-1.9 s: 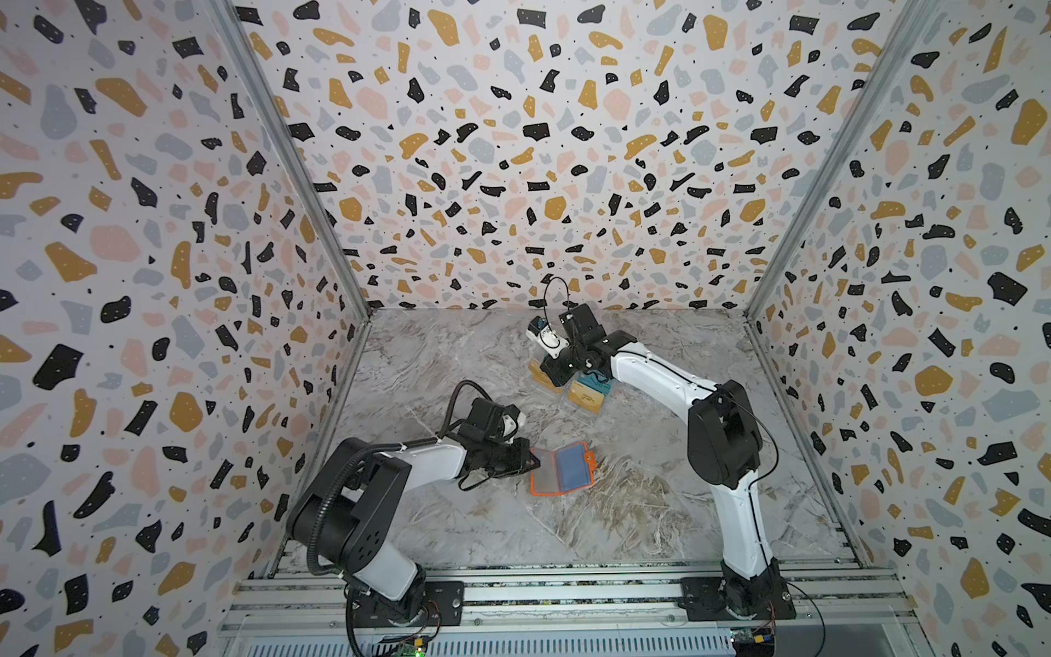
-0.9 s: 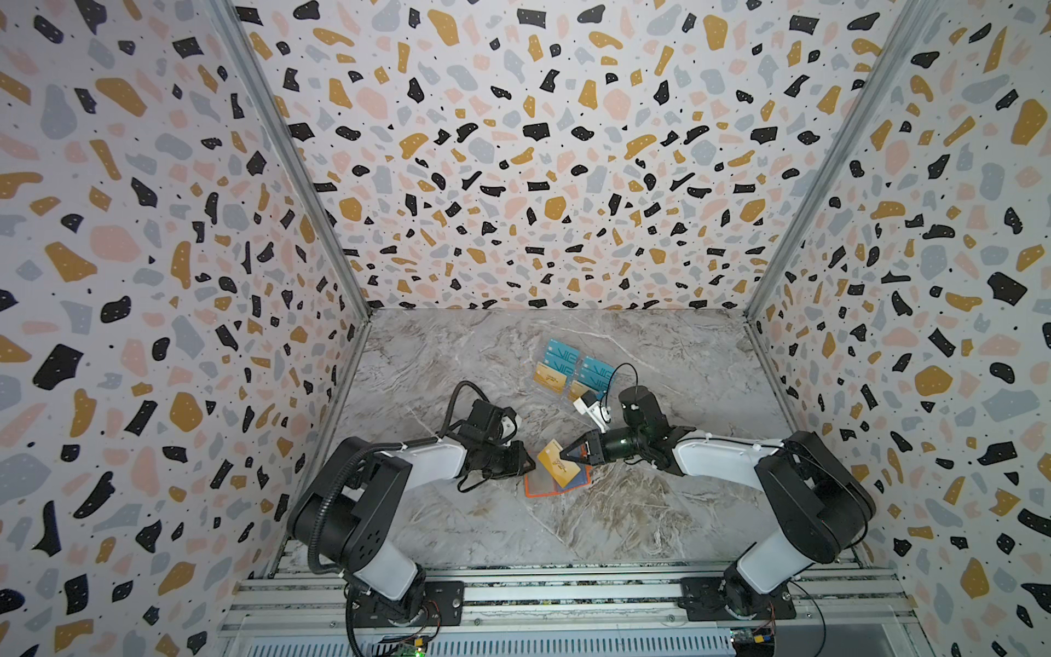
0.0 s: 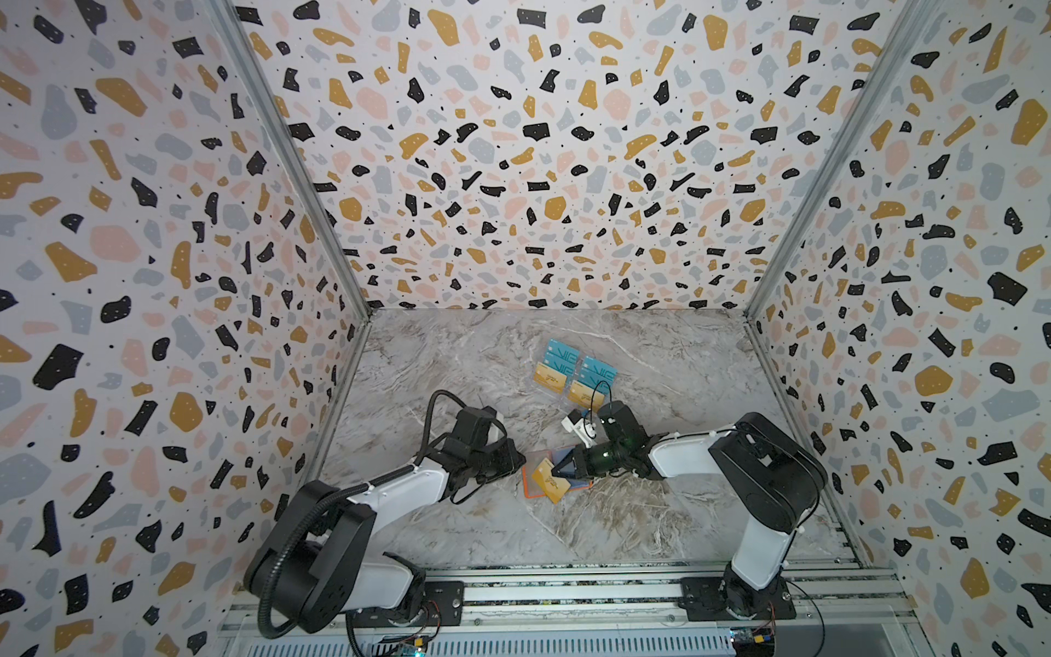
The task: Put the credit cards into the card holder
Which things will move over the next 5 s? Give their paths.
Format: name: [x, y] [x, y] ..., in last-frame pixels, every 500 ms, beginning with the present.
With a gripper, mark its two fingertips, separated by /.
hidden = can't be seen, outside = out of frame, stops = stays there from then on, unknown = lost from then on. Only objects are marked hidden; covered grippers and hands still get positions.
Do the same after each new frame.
yellow credit card: [550, 481] [552, 476] [564, 468] [573, 468] [574, 468] [572, 469] [570, 473] [562, 479] stops
robot's left gripper: [522, 461]/[525, 460] [529, 470]/[531, 469] [533, 469]/[535, 468] [533, 469]/[535, 468] [531, 470]/[533, 470] [530, 471]/[532, 470] [527, 473]/[530, 472] [529, 468]/[537, 465] [526, 487]/[533, 484] [525, 476]/[531, 474] [507, 487]/[517, 483]
robot's right gripper: [554, 472]/[554, 472] [557, 468]/[557, 468] [568, 457]/[568, 457] [577, 461]/[577, 461] [579, 459]/[579, 459] [576, 462]/[576, 462] [573, 465]/[574, 465] [565, 470]/[565, 470] stops

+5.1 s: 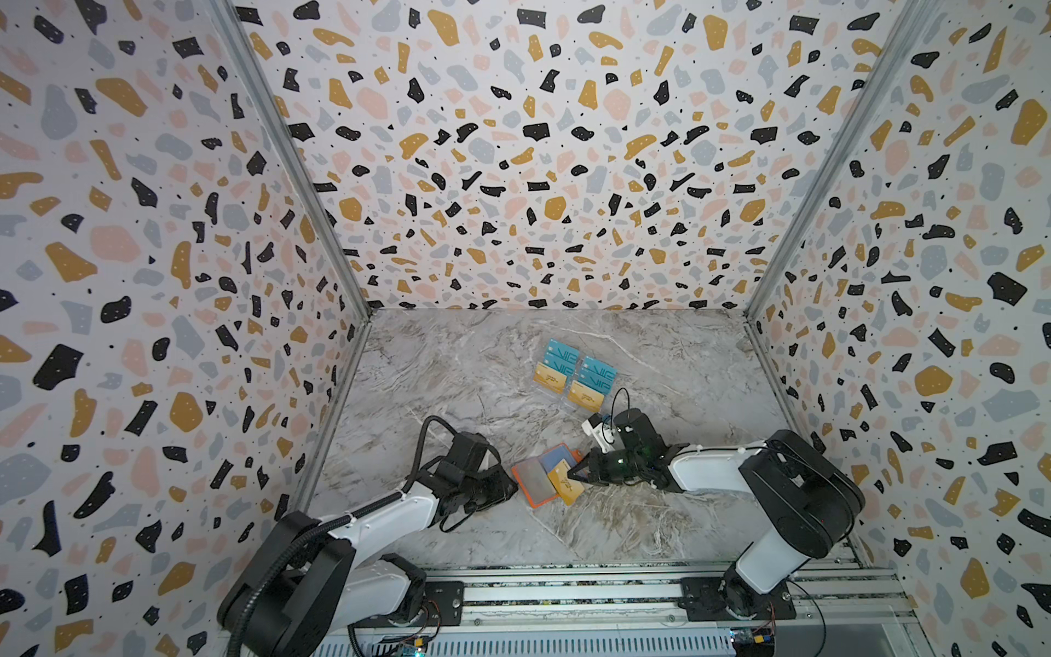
robot's left gripper: [505, 492]/[516, 487] [523, 475]/[524, 475] [550, 459]/[552, 458] [527, 447]/[534, 445] [511, 447]/[525, 446] [512, 468]/[520, 467] [520, 481]/[525, 480] stops

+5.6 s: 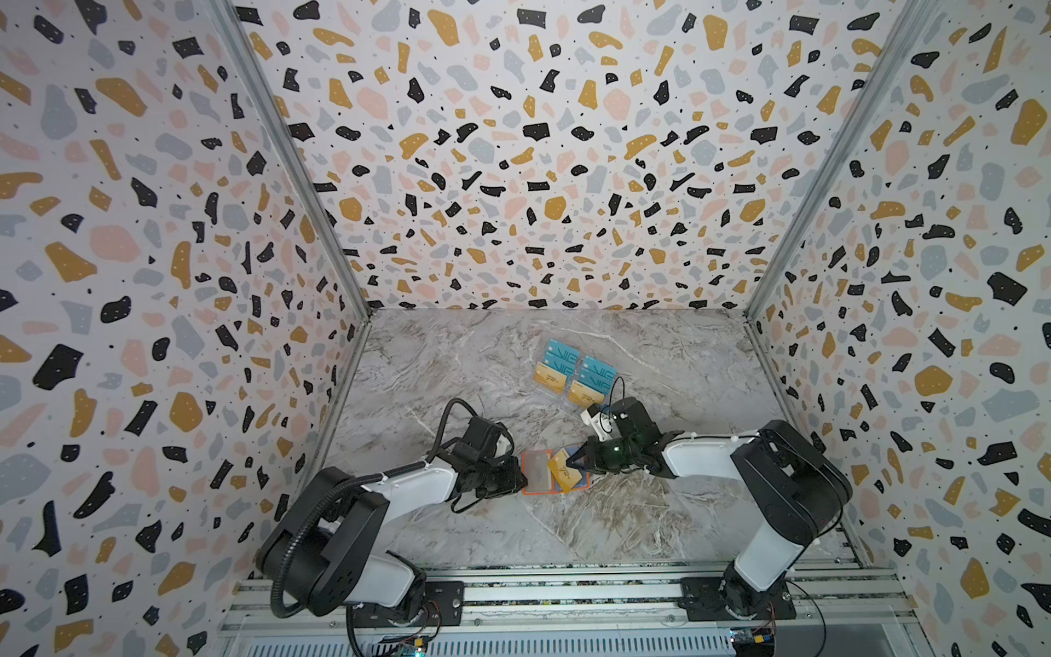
robot's right gripper: [567, 463]/[568, 463] [563, 462]/[564, 462] [565, 468]/[565, 468] [565, 474]/[566, 474] [560, 468]/[561, 468] [559, 466]/[560, 466] [561, 465]/[561, 465] [560, 463]/[561, 464] [557, 464]/[557, 464] [546, 465]/[557, 467] [538, 468]/[554, 468]

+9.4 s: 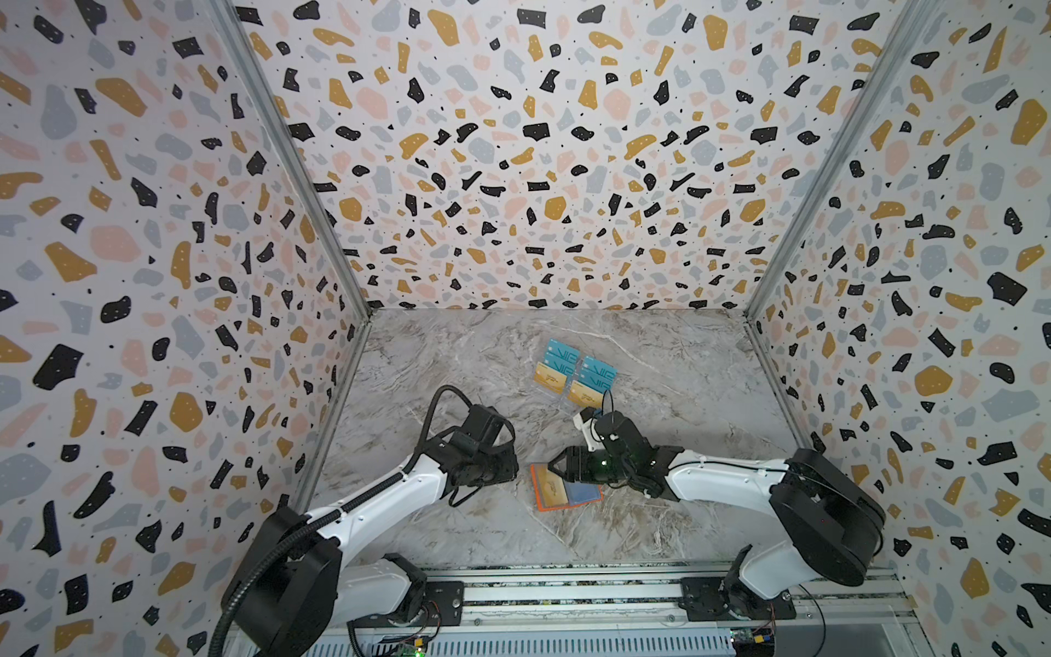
robot's left gripper: [508, 469]/[518, 468] [556, 466]/[563, 463] [565, 477]/[571, 474] [565, 479]/[572, 476] [569, 480]/[575, 476] [569, 483]/[575, 478] [572, 479]/[578, 474] [576, 473]/[576, 473] [574, 472]/[574, 472] [573, 473]/[574, 473] [564, 466]/[577, 460]
robot's right gripper: [550, 466]/[566, 468] [570, 458]/[576, 458] [578, 473]/[584, 473] [579, 475]/[585, 475] [579, 475]/[585, 475] [578, 475]/[584, 475] [582, 472]/[588, 472] [589, 465]/[594, 465] [594, 467]/[599, 468] [586, 475]/[590, 475] [577, 476]/[581, 476]

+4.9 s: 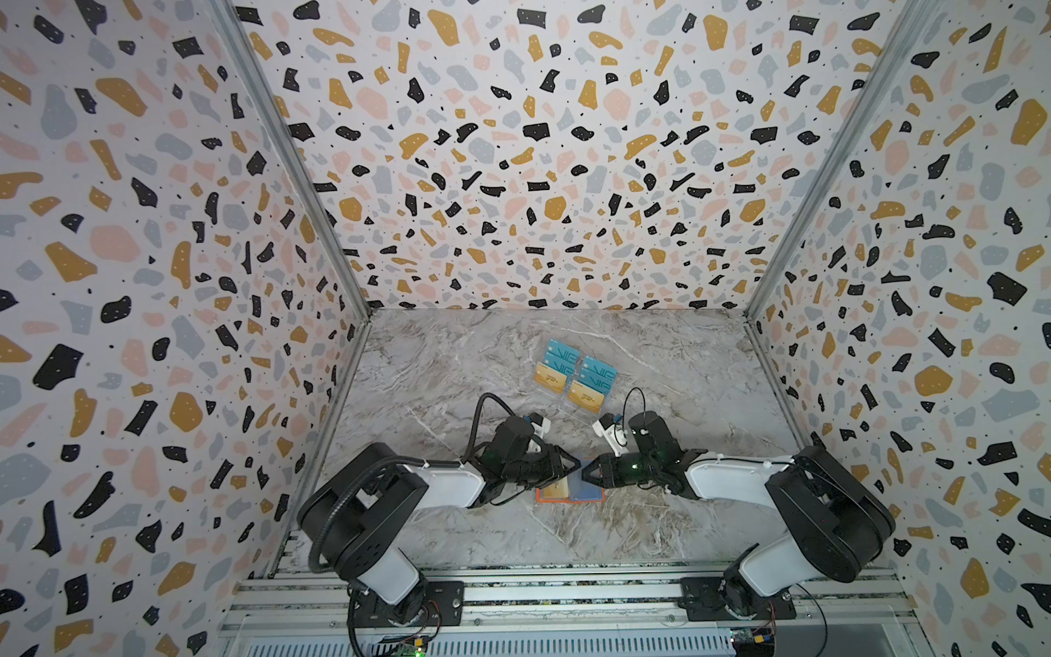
robot's left gripper: [568, 469]/[579, 464] [539, 465]/[554, 461] [537, 462]/[544, 460] [541, 474]/[547, 472] stops
robot's right gripper: [579, 475]/[583, 475] [566, 480]/[570, 479] [550, 469]/[554, 468] [550, 461]/[553, 460] [573, 392]/[577, 391] [580, 390]/[587, 386] [579, 388]/[587, 383] [581, 386]/[591, 380] [579, 388]/[587, 384] stops

